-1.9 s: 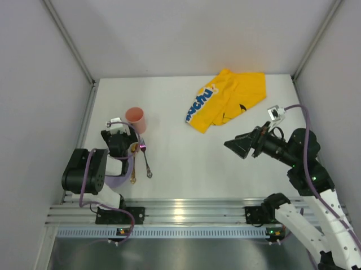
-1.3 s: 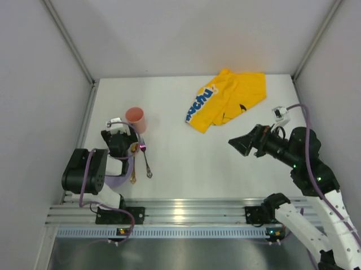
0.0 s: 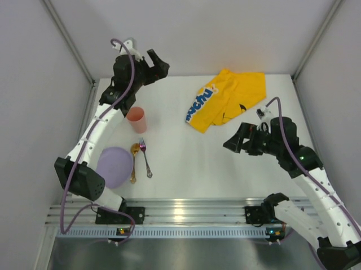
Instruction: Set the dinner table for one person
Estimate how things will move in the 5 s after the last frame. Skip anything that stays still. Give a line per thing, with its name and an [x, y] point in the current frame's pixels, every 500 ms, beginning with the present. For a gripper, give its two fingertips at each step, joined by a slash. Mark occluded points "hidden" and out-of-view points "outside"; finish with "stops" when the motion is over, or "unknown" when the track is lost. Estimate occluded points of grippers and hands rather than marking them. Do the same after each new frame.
yellow Pikachu cloth placemat: [228, 98] [228, 98] [228, 98] [228, 99] [227, 101] [223, 112] [220, 119] stops
robot's left gripper: [150, 73]/[167, 65] [198, 107]/[212, 108] [199, 126]/[210, 130] [200, 132]/[206, 134] [204, 133]/[204, 133] [193, 145]/[193, 145] [191, 154]/[191, 154] [189, 154]/[189, 154] stops
robot's right gripper: [224, 144]/[240, 146] [232, 148]/[250, 152] [236, 149]/[254, 154] [234, 149]/[253, 155] [233, 137]/[252, 143] [229, 106]/[246, 111] [219, 110]/[229, 112] [224, 114]/[227, 115] [227, 115]/[230, 116] [228, 117]/[234, 119] [232, 114]/[236, 115]

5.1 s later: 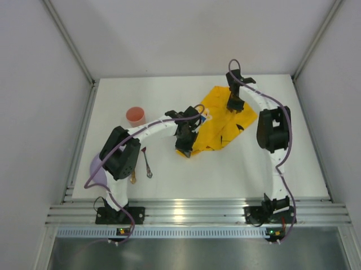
yellow Pikachu cloth placemat: [221, 120] [221, 120] [221, 120] [221, 120] [221, 120] [221, 120] [221, 120] [224, 119] [236, 120] [235, 101] [220, 110]
robot's left gripper: [189, 156]/[189, 156] [189, 156]/[189, 156] [189, 157]/[189, 157] [189, 157]/[189, 157] [189, 157]/[189, 157] [188, 156]/[188, 156] [188, 155]/[188, 155] [194, 134]/[194, 134] [191, 110]/[191, 110] [174, 84]/[174, 84] [167, 90]/[167, 90]
robot's right gripper: [233, 111]/[237, 112] [232, 111]/[236, 112] [228, 109]/[233, 111] [226, 113]/[229, 115] [227, 113]/[230, 113] [228, 115]/[230, 115] [229, 117]/[229, 117] [245, 103]/[245, 103] [284, 115]/[284, 115] [280, 70]/[280, 70] [279, 132]/[280, 132]

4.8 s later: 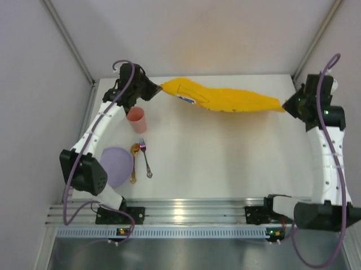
yellow Pikachu cloth placemat: [221, 98] [219, 134] [220, 138] [219, 140] [219, 141] [216, 137] stops
pink cup: [136, 120] [136, 120] [136, 120] [136, 120] [136, 120] [136, 120] [136, 120] [136, 120] [136, 120] [136, 120] [152, 109]
robot's left gripper: [160, 88]/[160, 88] [171, 154]/[171, 154] [169, 154]/[170, 153] [170, 138]/[182, 129] [182, 130]/[193, 125] [170, 127]/[180, 122] [167, 123]/[177, 119] [145, 104]/[158, 98] [114, 124]/[124, 116] [122, 122]/[128, 118] [130, 115]/[130, 114]
robot's right gripper: [287, 105]/[287, 106] [267, 167]/[267, 167] [273, 161]/[280, 166] [271, 141]/[279, 148] [257, 131]/[257, 131] [246, 120]/[246, 120] [243, 119]/[243, 119] [228, 103]/[241, 113] [224, 137]/[237, 146] [226, 143]/[239, 150] [219, 130]/[233, 135]

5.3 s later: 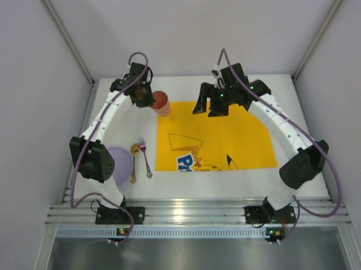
pink cup: [161, 103] [181, 120] [184, 123] [211, 117] [249, 105] stops
iridescent metal fork: [146, 158] [146, 158] [146, 158] [146, 158] [146, 158] [146, 158] [146, 158] [146, 158] [146, 151] [147, 138] [167, 136]
robot's left gripper: [151, 105]/[151, 105] [172, 119]/[172, 119] [172, 121]/[179, 120] [160, 120]/[177, 115] [142, 143]/[157, 136] [141, 145]/[156, 139] [143, 154]/[155, 148] [141, 163]/[150, 159] [147, 155]/[147, 155] [146, 140]/[146, 140] [170, 133]/[170, 133]
robot's right gripper: [194, 113]/[208, 115] [185, 118]/[196, 119] [196, 120]/[196, 120] [219, 114]/[220, 114] [259, 103]/[260, 103] [257, 104]/[267, 108] [257, 90]/[272, 98] [259, 107]/[275, 116] [258, 127]/[273, 135] [257, 131]/[272, 139] [257, 137]/[271, 145]

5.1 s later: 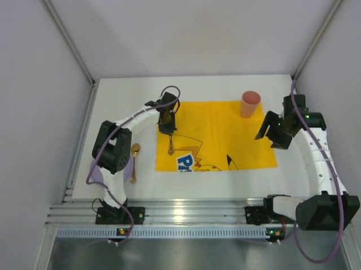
purple plate: [112, 167] [112, 167] [112, 167] [111, 167] [110, 161] [157, 134] [191, 128] [200, 135] stops
gold spoon: [134, 163] [134, 163] [134, 163] [134, 163] [134, 163] hidden hidden [134, 163] [134, 163] [135, 163] [148, 149]
robot's left gripper: [171, 134]/[171, 134] [163, 134]/[176, 133] [128, 147]/[140, 144] [126, 157]/[134, 155] [130, 157]/[130, 157] [173, 111]/[173, 111] [216, 135]/[216, 135] [218, 131]/[232, 132] [131, 147]/[142, 145] [133, 159]/[139, 158] [138, 160]/[138, 160]
robot's right gripper: [257, 138]/[271, 145] [252, 140]/[269, 147] [251, 140]/[268, 147] [247, 140]/[264, 146] [247, 140]/[264, 146] [251, 140]/[268, 146] [259, 143]/[277, 151] [259, 146]/[277, 154] [254, 149]/[271, 157] stops

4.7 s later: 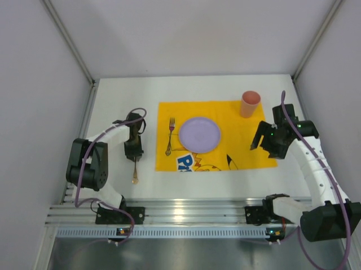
gold spoon: [135, 164] [157, 139] [199, 116] [215, 112] [218, 114] [219, 116] [227, 122] [235, 139] [237, 137] stops
robot's left gripper: [134, 161]/[138, 160] [152, 146]/[152, 146] [203, 104]/[203, 104] [218, 108]/[218, 108] [222, 111]/[222, 111] [218, 121]/[222, 115] [178, 129]/[192, 123] [149, 140]/[166, 135] [146, 144]/[164, 139] [144, 141]/[162, 136] [123, 137]/[142, 133]
robot's right gripper: [252, 149]/[269, 156] [247, 144]/[263, 151] [219, 127]/[223, 137] [220, 119]/[219, 125] [217, 126]/[217, 127] [217, 127]/[217, 128] [227, 133]/[227, 133] [236, 153]/[236, 153] [233, 141]/[240, 144] [236, 124]/[256, 127] [255, 158]/[272, 168]

